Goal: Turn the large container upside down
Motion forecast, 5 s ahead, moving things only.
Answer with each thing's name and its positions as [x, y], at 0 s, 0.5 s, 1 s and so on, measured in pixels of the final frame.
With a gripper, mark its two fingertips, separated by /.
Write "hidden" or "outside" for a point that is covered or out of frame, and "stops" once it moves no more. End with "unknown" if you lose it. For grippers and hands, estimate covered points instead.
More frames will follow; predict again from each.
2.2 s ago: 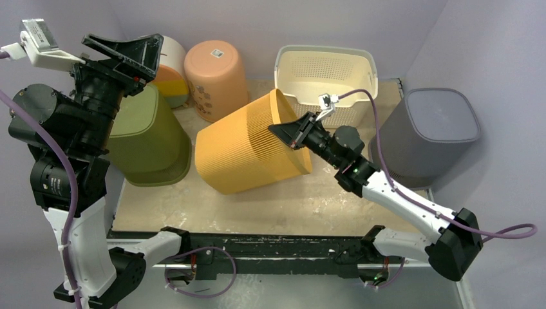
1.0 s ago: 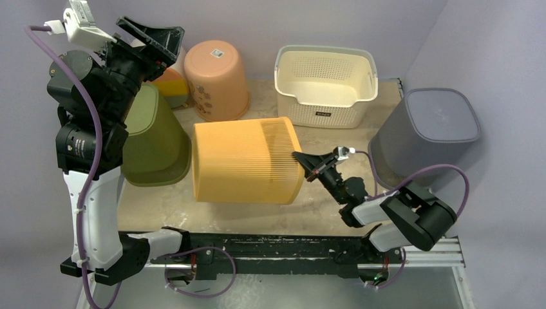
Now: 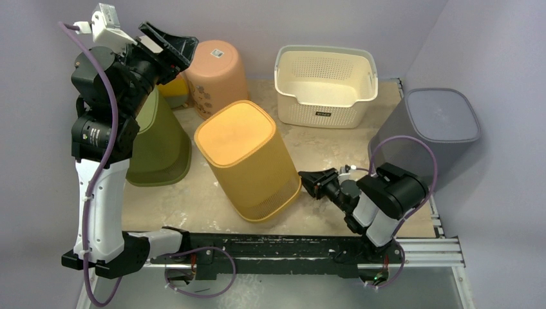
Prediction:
yellow ribbed bin: [248, 160] [247, 167] [246, 170] [246, 170] [246, 170] [246, 170] [243, 169] [230, 166] [212, 162] stops
robot's left gripper: [176, 52]/[195, 39] [178, 57]/[198, 44] [183, 61]/[203, 49] [190, 68]/[210, 58] [195, 76]/[214, 66] [197, 82]/[217, 72] [200, 86]/[219, 76] [198, 86]/[218, 76] [196, 85]/[217, 76] [195, 86]/[216, 77] [197, 91]/[217, 82]
robot's right gripper: [298, 172]/[298, 177] [290, 171]/[290, 177] [279, 150]/[279, 159] [273, 103]/[270, 109] [259, 73]/[273, 77] [273, 133]/[298, 129] [271, 160]/[292, 159] [241, 150]/[260, 149] [240, 138]/[263, 135] [271, 93]/[297, 87] [271, 95]/[292, 87]

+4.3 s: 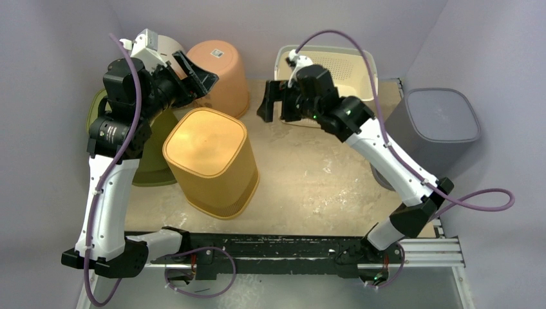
cream perforated basket: [326, 85] [326, 85] [326, 85] [326, 85] [327, 86] [325, 85] [302, 78] [281, 73] [281, 70] [295, 78] [301, 85]
robot's left gripper: [196, 85]/[216, 76] [196, 88]/[216, 80] [198, 92]/[218, 83] [196, 91]/[217, 82] [195, 93]/[216, 84] [193, 95]/[214, 86] [186, 89]/[207, 80] [180, 92]/[202, 83] [180, 94]/[202, 85] [183, 97]/[205, 89] [189, 102]/[210, 93]
robot's right gripper: [259, 111]/[285, 108] [266, 97]/[289, 88] [274, 86]/[293, 79] [270, 89]/[283, 84] [274, 93]/[284, 89] [278, 90]/[281, 88] [283, 28]/[286, 29] [293, 53]/[293, 54] [299, 55]/[298, 56] [316, 85]/[315, 86] [318, 111]/[317, 115]

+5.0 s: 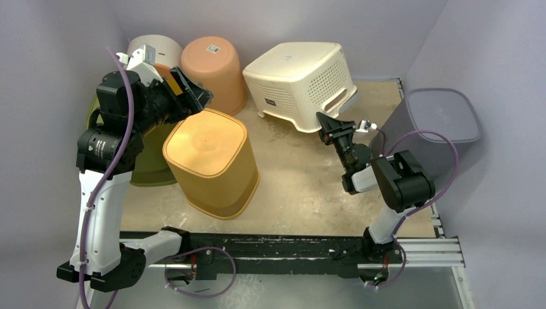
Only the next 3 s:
cream perforated basket: [301, 85] [299, 89] [300, 93] stops
robot's left gripper: [189, 102]/[211, 94] [192, 105]/[213, 97] [194, 107]/[215, 99] [194, 106]/[216, 98] [196, 104]/[218, 96] [196, 89]/[218, 81] [186, 82]/[211, 77]
robot's right gripper: [318, 113]/[316, 117] [317, 134]/[316, 139] [316, 141]/[316, 146] [317, 131]/[317, 137] [319, 100]/[327, 107] [304, 69]/[329, 72] [288, 70]/[314, 64]

